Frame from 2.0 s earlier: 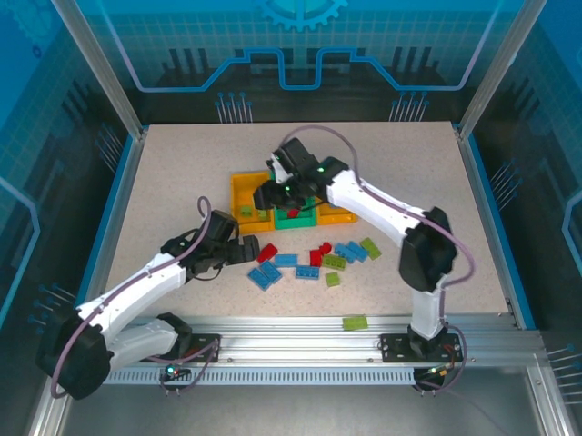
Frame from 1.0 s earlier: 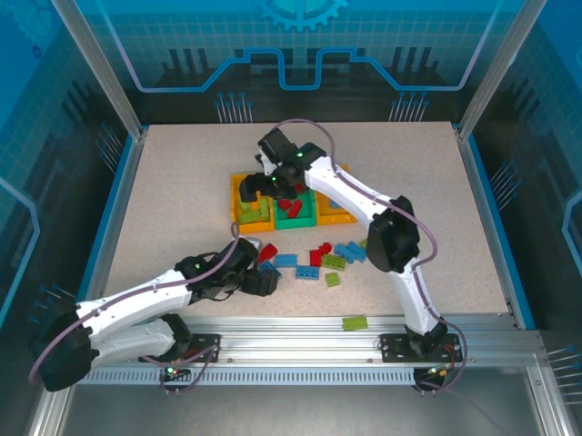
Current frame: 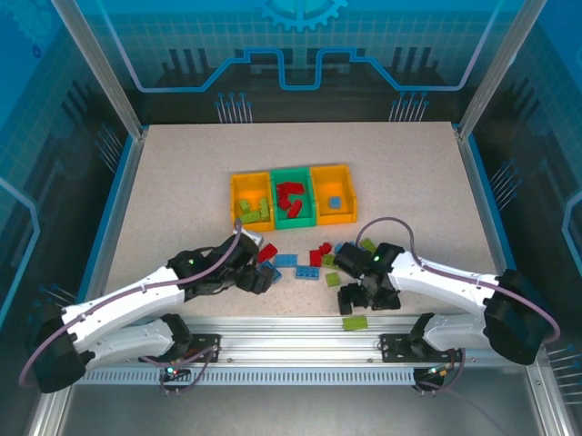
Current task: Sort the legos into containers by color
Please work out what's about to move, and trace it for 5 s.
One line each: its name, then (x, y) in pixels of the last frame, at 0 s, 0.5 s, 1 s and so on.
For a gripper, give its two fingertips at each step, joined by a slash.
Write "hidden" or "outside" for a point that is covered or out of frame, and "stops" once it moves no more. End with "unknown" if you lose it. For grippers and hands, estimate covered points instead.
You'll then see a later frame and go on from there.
lime green lego brick: (355, 322) (355, 322) (355, 323) hidden hidden hidden (258, 183) (253, 197) (249, 208) stops
robot's left gripper: (236, 260)/(266, 274) (232, 261)/(263, 274) (230, 258)/(262, 269) (228, 255)/(261, 265) (216, 255)/(248, 253) (212, 260)/(243, 251) (216, 262)/(247, 253) (221, 262)/(251, 254) (230, 262)/(259, 257) (237, 262)/(267, 258) (235, 261)/(265, 256)
robot's right gripper: (349, 310)/(382, 307) (343, 322)/(374, 317) (342, 326)/(364, 323) (335, 301)/(355, 299) (312, 222)/(328, 226) (277, 184)/(292, 188) (245, 180)/(260, 185) (238, 186)/(261, 193) (268, 192)/(294, 192) (315, 253)/(338, 249) (306, 260)/(327, 257)

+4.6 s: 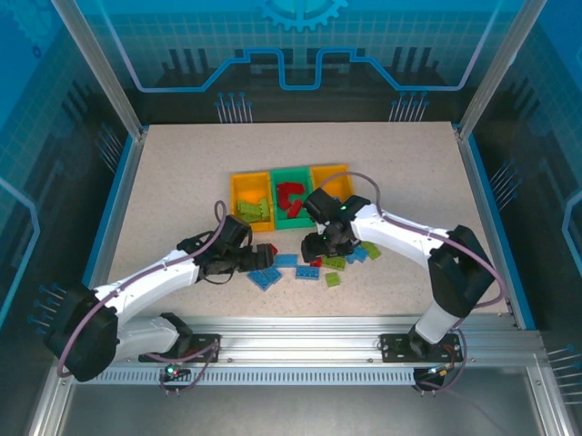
red lego brick: (316, 258) (316, 258) (312, 241) (308, 221) (304, 206) (303, 211) stops
robot's left gripper: (237, 262)/(267, 258) (234, 262)/(265, 257) (233, 264)/(263, 259) (233, 264)/(263, 259) (236, 271)/(266, 263) (244, 277)/(275, 277) (252, 267)/(279, 283) (248, 264)/(272, 287) (246, 268)/(267, 292) (251, 272)/(271, 293) (252, 275)/(268, 290)
robot's right gripper: (311, 257)/(333, 253) (305, 260)/(324, 257) (308, 259)/(319, 257) (299, 234)/(310, 233) (294, 201)/(306, 201) (286, 201)/(312, 201) (317, 207)/(346, 209) (350, 209)/(380, 214) (351, 209)/(381, 215) (355, 207)/(385, 214) (357, 208)/(388, 215)

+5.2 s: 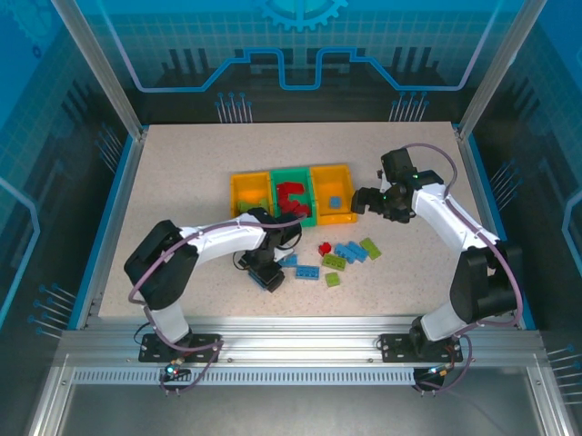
blue lego brick: (260, 279) (270, 270) hidden hidden hidden (326, 204) stops
small blue lego brick: (335, 202) (335, 202) hidden hidden hidden (323, 185) stops
robot's left gripper: (252, 272)/(268, 287) (271, 242)/(288, 255) (326, 200)/(343, 210) (330, 187)/(350, 195) (325, 179)/(353, 185) (306, 188)/(335, 195) (291, 189)/(320, 196) (283, 195)/(312, 202) (279, 197)/(308, 203) (277, 199)/(306, 205) (277, 202)/(306, 207)
robot's right gripper: (357, 208)/(388, 215) (358, 217)/(387, 223) (357, 236)/(383, 242) (346, 251)/(373, 263) (336, 248)/(362, 262) (333, 242)/(357, 255) (333, 242)/(357, 253) (330, 244)/(354, 254) (331, 247)/(353, 256) (341, 257)/(361, 261) (341, 254)/(357, 254)

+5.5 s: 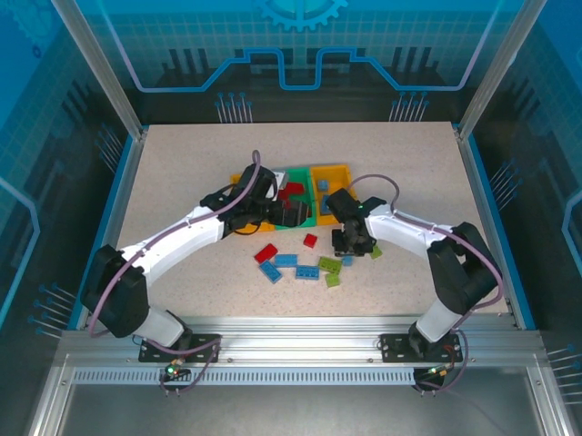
blue lego brick: (347, 255) (340, 212) (337, 195) (337, 195) (337, 195) (337, 195) (337, 195) (337, 195) (337, 195) hidden (336, 193)
red lego brick: (266, 253) (266, 253) (266, 253) (266, 253) (266, 253) (268, 253) (270, 247) hidden hidden (291, 197) (289, 196)
robot's left gripper: (272, 207)/(302, 212) (252, 234)/(282, 234) (241, 251)/(272, 247) (244, 260)/(272, 246) (250, 265)/(275, 247) (258, 260)/(276, 247) (257, 257)/(276, 245) (266, 232)/(286, 221) (275, 196)/(297, 186) (273, 194)/(301, 182) (244, 201)/(273, 187)
robot's right gripper: (342, 252)/(350, 252) (338, 210)/(346, 212) (330, 189)/(344, 192) (329, 189)/(353, 194) (336, 192)/(360, 197) (352, 200)/(375, 208) (359, 201)/(382, 210) (354, 217)/(376, 222) (333, 230)/(356, 236) (309, 241)/(332, 247) (302, 240)/(321, 244)

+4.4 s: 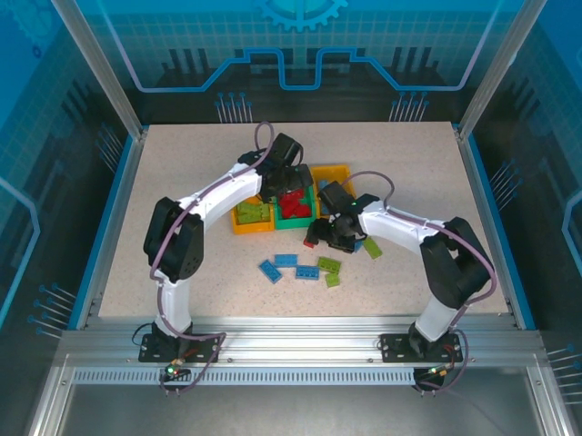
small red lego brick: (310, 241) (310, 241) (306, 235) (301, 218) (294, 196) stops
lime green lego brick: (372, 247) (372, 247) (372, 247) (372, 247) (372, 247) (372, 247) (372, 247) hidden hidden (301, 189) hidden
robot's left gripper: (275, 193)/(303, 182) (249, 198)/(279, 183) (228, 221)/(257, 206) (229, 261)/(259, 246) (237, 271)/(268, 259) (239, 268)/(270, 257) (239, 266)/(270, 256) (237, 267)/(268, 257) (229, 266)/(259, 254) (213, 271)/(240, 253) (218, 276)/(246, 260)
robot's right gripper: (313, 241)/(335, 247) (300, 240)/(322, 245) (303, 243)/(314, 245) (290, 190)/(302, 192) (287, 190)/(310, 191) (348, 229)/(373, 223) (361, 259)/(380, 243) (367, 257)/(379, 248) (373, 231)/(383, 227) (282, 198)/(290, 194) (254, 196)/(264, 194)

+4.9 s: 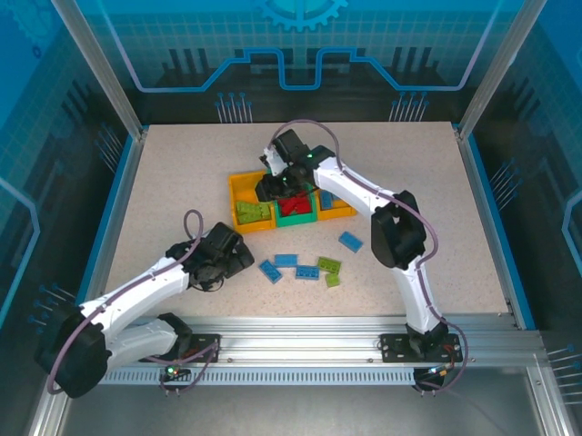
blue lego brick: (350, 241) (350, 241) (350, 241) (350, 241) (350, 241) (350, 241) (350, 241) (350, 241) (350, 241) (346, 221) (341, 188)
robot's left gripper: (216, 276)/(244, 259) (229, 275)/(258, 261) (215, 274)/(241, 254) (203, 272)/(228, 250) (202, 275)/(227, 254) (202, 275)/(228, 254) (205, 279)/(232, 259) (218, 282)/(247, 266) (227, 279)/(256, 263) (229, 278)/(257, 262) (242, 280)/(271, 267)
robot's right gripper: (259, 198)/(268, 197) (248, 198)/(269, 195) (280, 245)/(302, 235) (265, 293)/(285, 276) (265, 289)/(284, 273) (267, 283)/(277, 274) (291, 227)/(300, 223) (323, 221)/(343, 212) (341, 245)/(358, 233) (344, 238)/(351, 234) (334, 180)/(342, 178)

